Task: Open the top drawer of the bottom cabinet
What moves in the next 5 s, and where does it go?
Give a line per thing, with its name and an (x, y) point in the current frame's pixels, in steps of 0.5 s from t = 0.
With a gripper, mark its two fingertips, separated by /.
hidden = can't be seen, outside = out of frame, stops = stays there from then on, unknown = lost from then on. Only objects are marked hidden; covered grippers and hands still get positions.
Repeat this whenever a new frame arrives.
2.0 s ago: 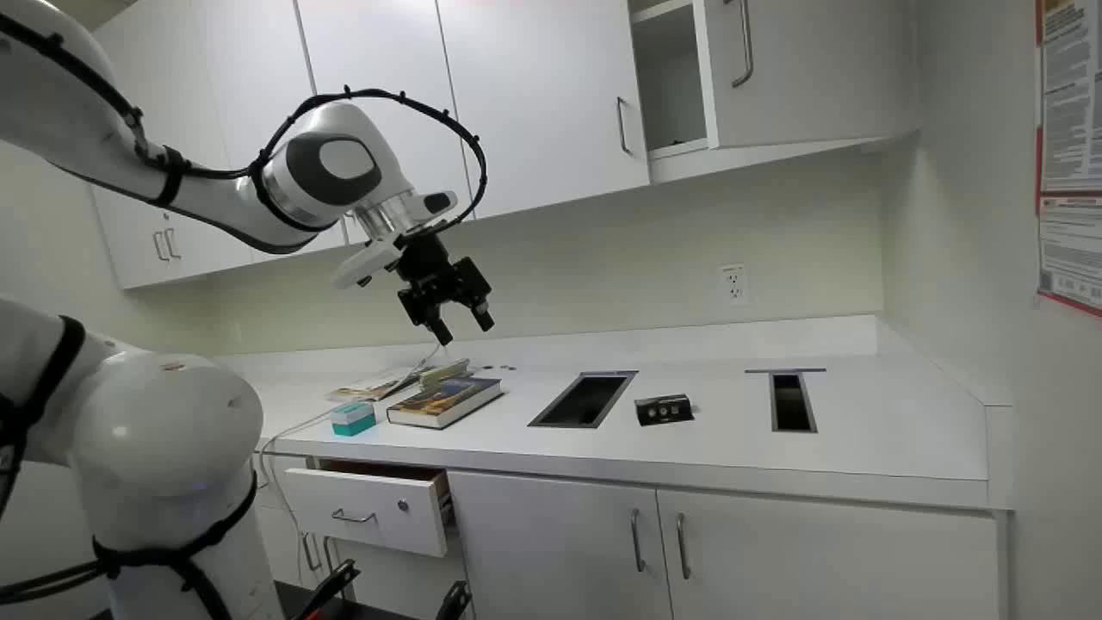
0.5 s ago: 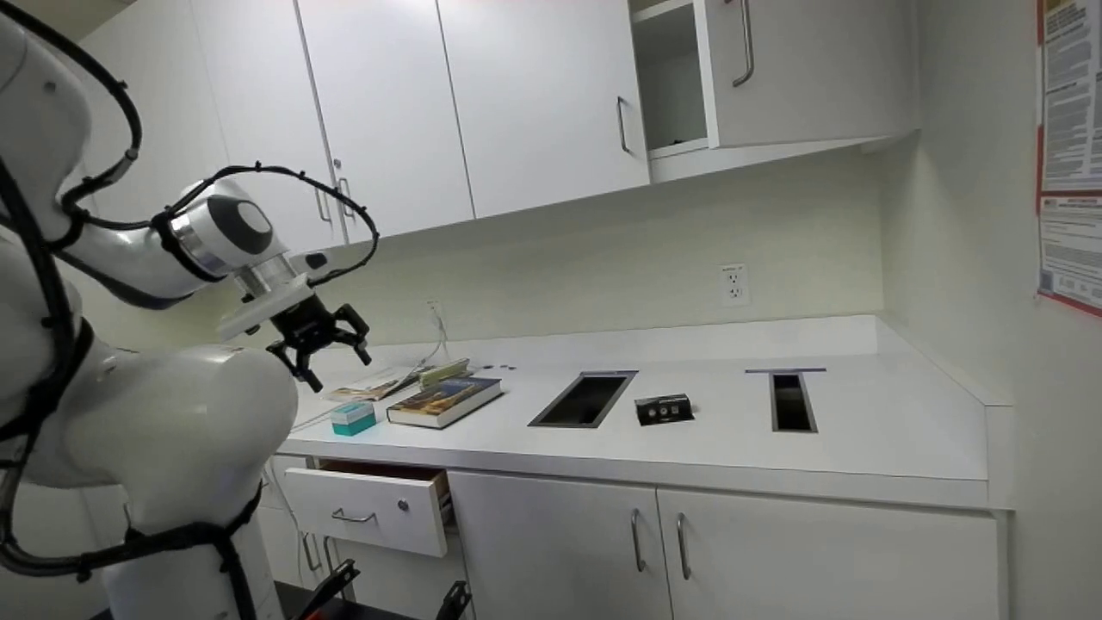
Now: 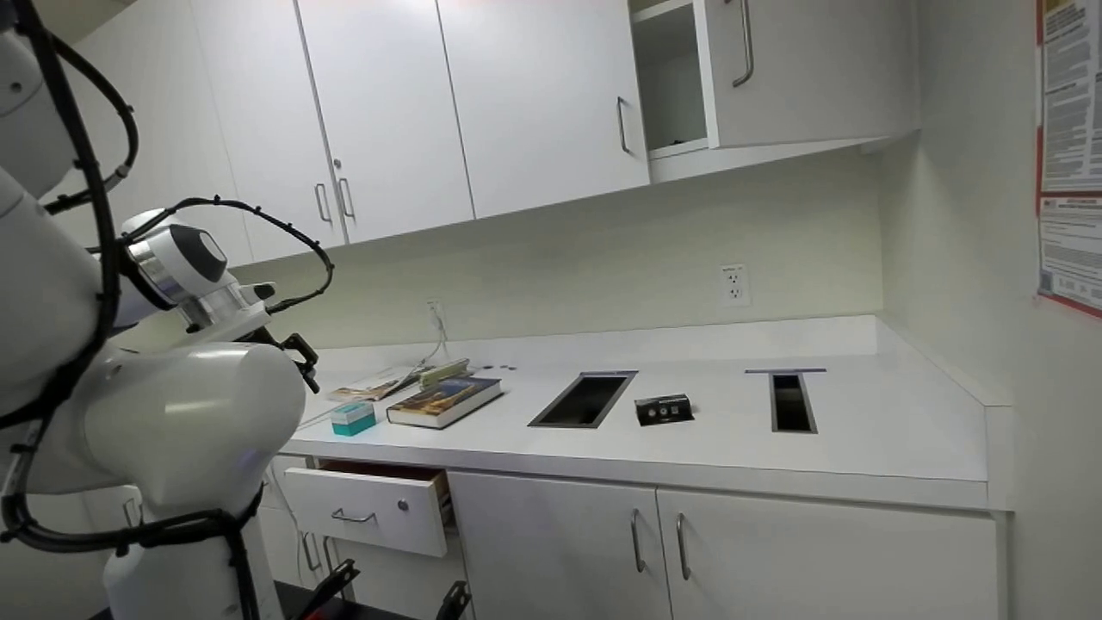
gripper: (316, 392)/(266, 420) (314, 390)/(264, 417) (256, 417)/(204, 448) (248, 465)/(199, 501) (259, 497)/(221, 538) (258, 496)/(222, 537) (274, 488)/(251, 534) (291, 497)/(274, 541) (294, 494)/(279, 538) (292, 488)/(290, 530) (305, 499)/(306, 539)

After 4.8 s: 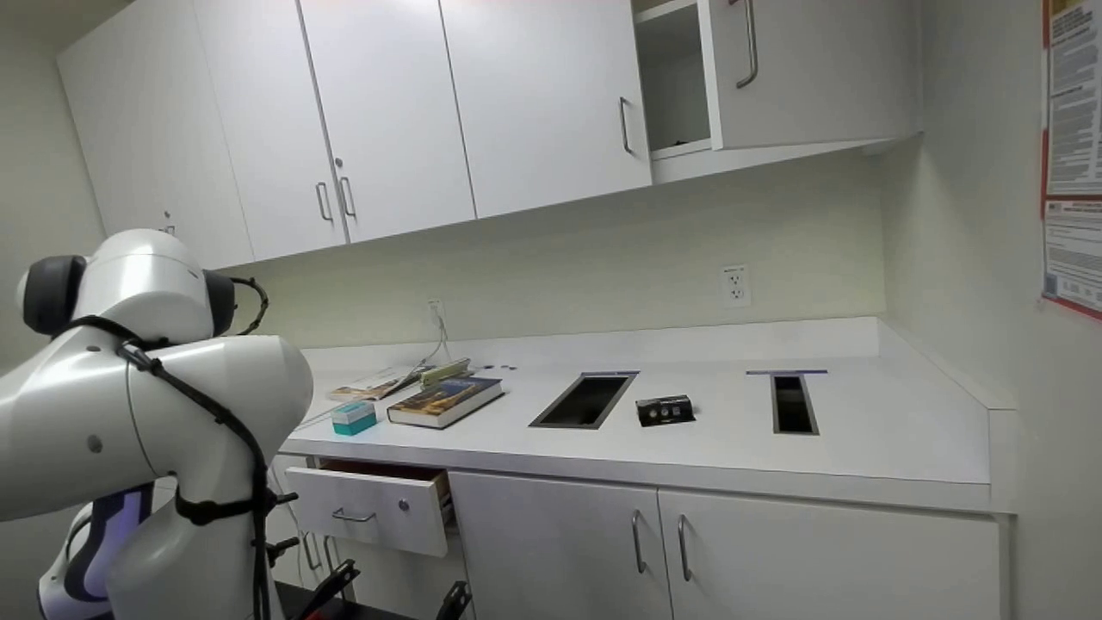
white drawer with wooden interior: (370, 506) (370, 506) (370, 506) (370, 506) (370, 506) (370, 506) (370, 506) (370, 506) (359, 519) (345, 535) (332, 545)
gripper: (297, 498)/(298, 540) (316, 494)/(317, 533) (318, 497)/(319, 536) (323, 499)/(325, 538) (329, 495)/(333, 531) (340, 491)/(343, 525) (347, 500)/(349, 515) (349, 510)/(349, 514) (328, 526)/(328, 530) (288, 556)/(289, 560) (246, 587)/(247, 592)

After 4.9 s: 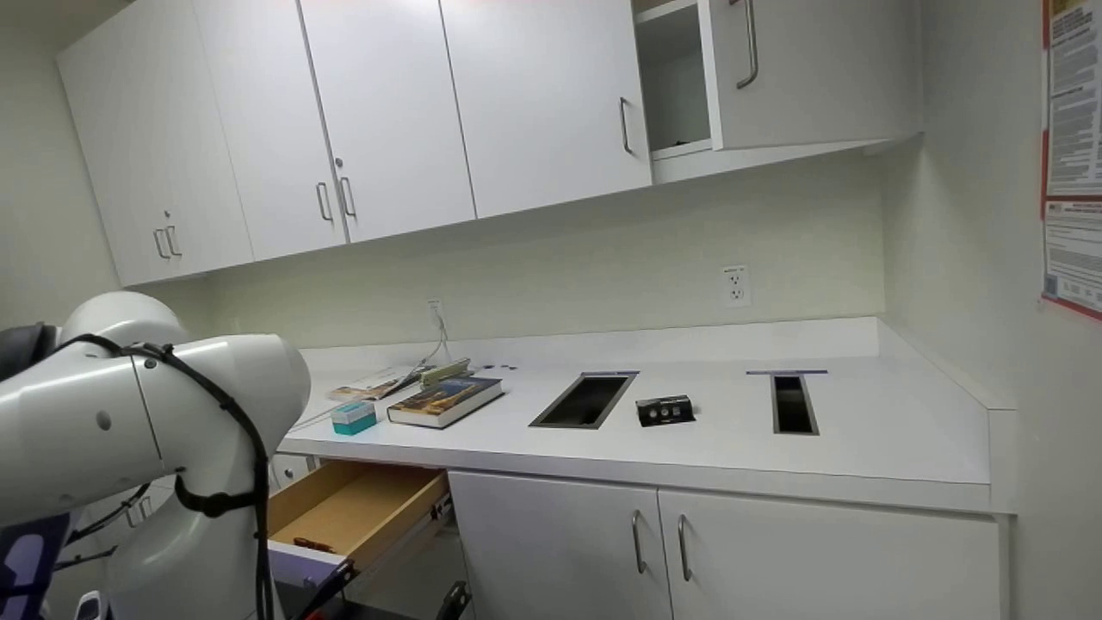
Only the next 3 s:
gripper: (251, 584)/(252, 588) (236, 595)/(237, 600) (218, 578)/(222, 602) (192, 540)/(192, 584) (221, 499)/(203, 543) (270, 462)/(235, 495) (307, 427)/(269, 453)

